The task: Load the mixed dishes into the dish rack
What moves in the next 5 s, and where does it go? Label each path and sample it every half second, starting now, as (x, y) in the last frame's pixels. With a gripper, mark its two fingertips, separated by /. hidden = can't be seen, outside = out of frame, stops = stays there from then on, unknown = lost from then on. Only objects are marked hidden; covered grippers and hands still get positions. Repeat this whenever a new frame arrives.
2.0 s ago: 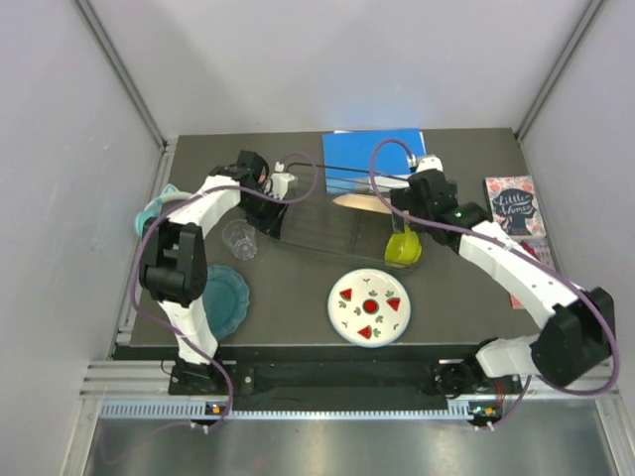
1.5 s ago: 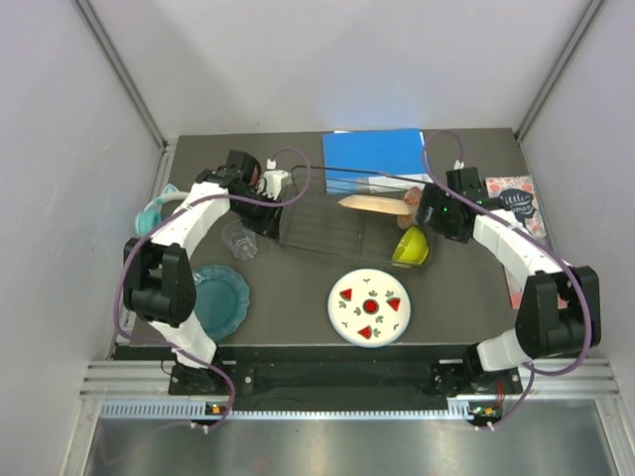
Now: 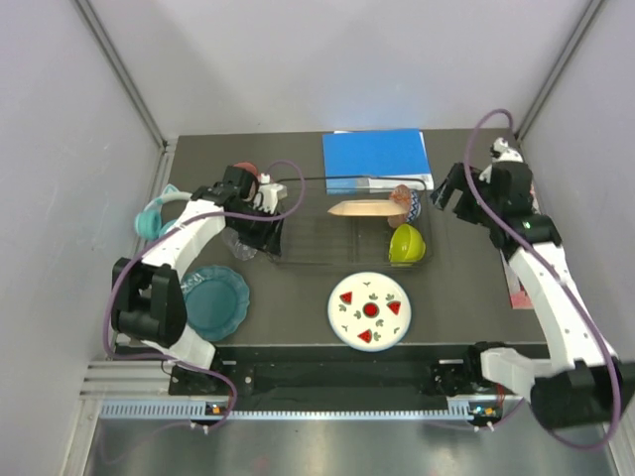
white watermelon-pattern plate: (369, 311) (369, 314) (369, 314) (369, 314) (369, 314) (370, 314) (372, 314) (378, 314) (375, 309) (377, 312) (378, 299)
robot's left gripper: (267, 250)/(280, 254) (252, 206)/(275, 217) (253, 222)/(272, 236) (264, 267)/(273, 291) (291, 278)/(294, 302) (308, 292)/(306, 316) (329, 297)/(326, 320) (337, 299)/(334, 322) (338, 300)/(336, 324) (339, 301)/(338, 325) (341, 257)/(346, 287)
robot's right gripper: (432, 196)/(464, 208) (413, 273)/(440, 284) (407, 299)/(433, 309) (399, 307)/(422, 315) (389, 307)/(411, 313) (391, 308)/(412, 315) (392, 310)/(412, 317) (397, 315)/(415, 319) (389, 302)/(403, 302) (395, 308)/(396, 308) (393, 299)/(395, 299)

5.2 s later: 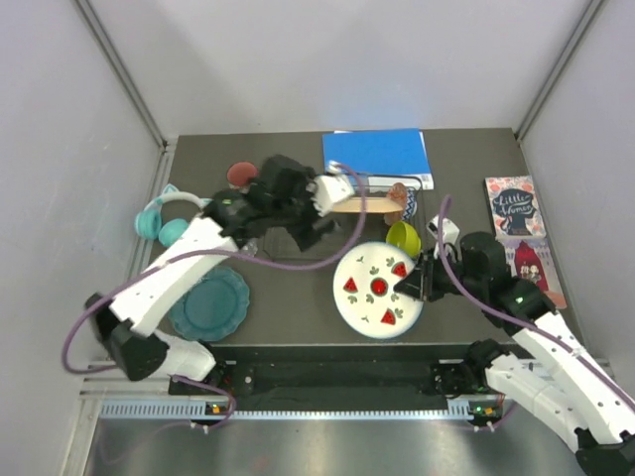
white watermelon-pattern plate: (378, 290) (377, 245) (356, 212) (361, 226) (362, 236) (360, 239) (362, 229) (370, 225) (370, 223) (363, 223) (368, 217)
robot's left gripper: (309, 205)/(325, 237) (234, 212)/(262, 241) (200, 235)/(237, 250) (204, 224)/(242, 237) (203, 218)/(242, 229) (207, 217)/(244, 228) (210, 222)/(246, 233) stops
robot's right gripper: (395, 285)/(397, 285) (395, 239)/(398, 236) (362, 207)/(363, 203) (371, 217)/(371, 213) (367, 228)/(367, 224) (365, 233)/(365, 229) (370, 220)/(370, 217) (380, 221)/(380, 218) (376, 219)/(377, 216) (369, 219)/(369, 216) (375, 211)/(375, 208)

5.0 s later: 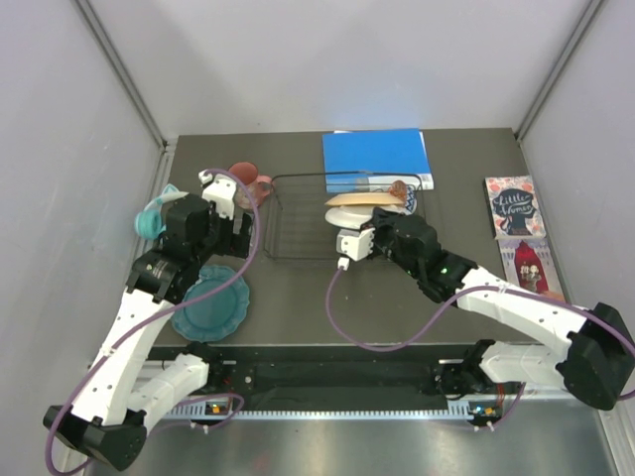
robot's left gripper: (213, 223)/(248, 233) (212, 223)/(248, 233) (212, 222)/(248, 231) (213, 222)/(248, 232) (210, 221)/(246, 233) (175, 256)/(212, 272) (150, 273)/(187, 277) (170, 287)/(203, 292) (165, 300)/(194, 300) (165, 297)/(189, 301) (177, 291)/(189, 296)
robot's right gripper: (375, 211)/(375, 208) (377, 214)/(378, 211) (373, 214)/(373, 211) (376, 210)/(383, 190) (382, 214)/(404, 181) (323, 253)/(349, 225) (285, 298)/(307, 264) (264, 309)/(283, 275) (266, 312)/(283, 278) (269, 318)/(284, 286) (239, 312)/(253, 284)

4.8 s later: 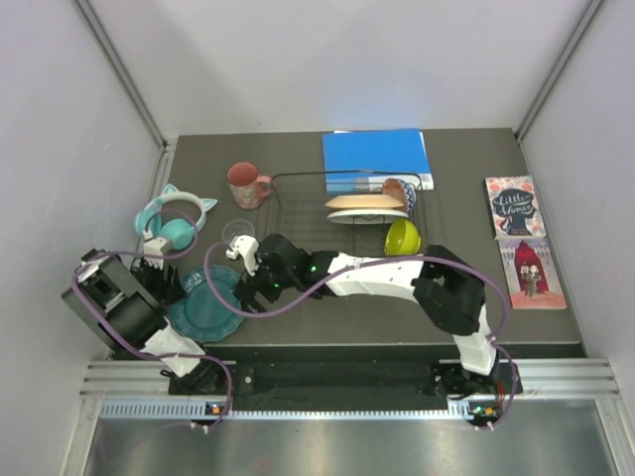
teal scalloped plate: (207, 303) (215, 307) (221, 312) (221, 314) (221, 318) (217, 315) (211, 306) (208, 298) (206, 291) (203, 281) (198, 268)
robot's left gripper: (174, 290)/(188, 295) (186, 293)/(193, 297) (194, 297)/(200, 300) (194, 297)/(200, 300) (195, 299)/(201, 302) (196, 288)/(202, 292) (191, 277)/(197, 280) (187, 265)/(193, 268) (187, 256)/(193, 259) (200, 243)/(206, 246) (220, 258)/(220, 258)
robot's right gripper: (243, 310)/(258, 280) (238, 316)/(253, 290) (237, 314)/(252, 289) (256, 319)/(271, 294) (251, 321)/(261, 306) (254, 319)/(258, 315) (250, 311)/(251, 310) (241, 303)/(243, 302) (234, 300)/(239, 299) (228, 301)/(232, 300) (223, 264)/(223, 264)

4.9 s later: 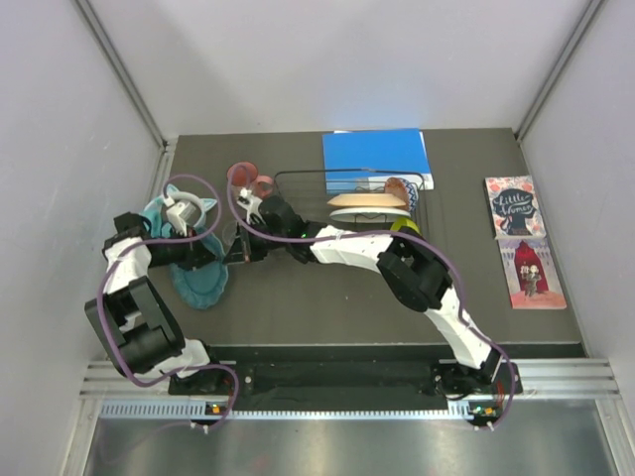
teal scalloped plate: (198, 268) (213, 285) (241, 304) (254, 310) (254, 312) (255, 313) (257, 310) (259, 303) (264, 291) (264, 289) (271, 274)
robot's left gripper: (220, 257)/(220, 257) (200, 236)/(200, 236) (198, 254)/(198, 254) (226, 264)/(230, 272) (221, 252)/(228, 269) (226, 252)/(234, 272) (234, 253)/(240, 275) (248, 271)/(251, 289) (252, 276)/(252, 278) (249, 275)/(249, 279) (255, 256)/(256, 261)
robot's right gripper: (223, 264)/(223, 264) (226, 270)/(226, 270) (253, 270)/(253, 270) (261, 275)/(261, 274) (260, 275)/(261, 275) (261, 275)/(261, 275) (262, 272)/(262, 272) (260, 265)/(260, 265) (263, 253)/(263, 253) (269, 265)/(281, 241) (278, 273)/(285, 250)

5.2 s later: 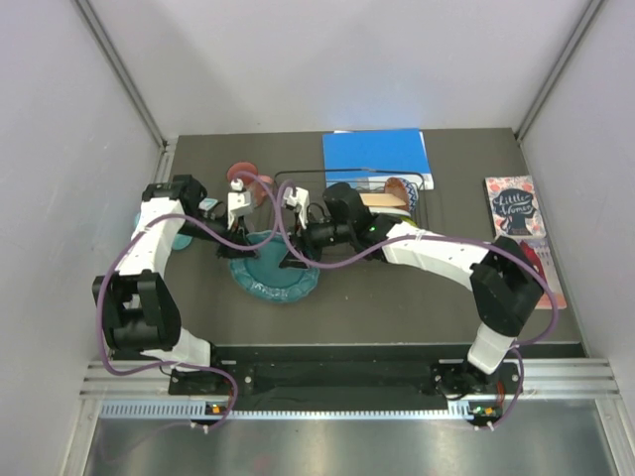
teal scalloped plate: (274, 267) (279, 266) (308, 254) (346, 210) (351, 235) (360, 241) (359, 233) (362, 234) (363, 232) hidden hidden
robot's left gripper: (260, 250)/(261, 255) (263, 235)/(265, 250) (221, 189)/(231, 207) (214, 204)/(224, 214) (216, 210)/(225, 220) (214, 210)/(222, 218) (214, 210)/(222, 218) (215, 212)/(223, 220) stops
robot's right gripper: (277, 266)/(281, 255) (282, 261)/(283, 258) (313, 241)/(315, 236) (361, 205)/(363, 199) (360, 231)/(361, 225) (360, 238)/(360, 233) (366, 229)/(366, 224) (365, 230)/(366, 225) (364, 232)/(364, 227) (365, 234)/(369, 215) (372, 235)/(385, 200)

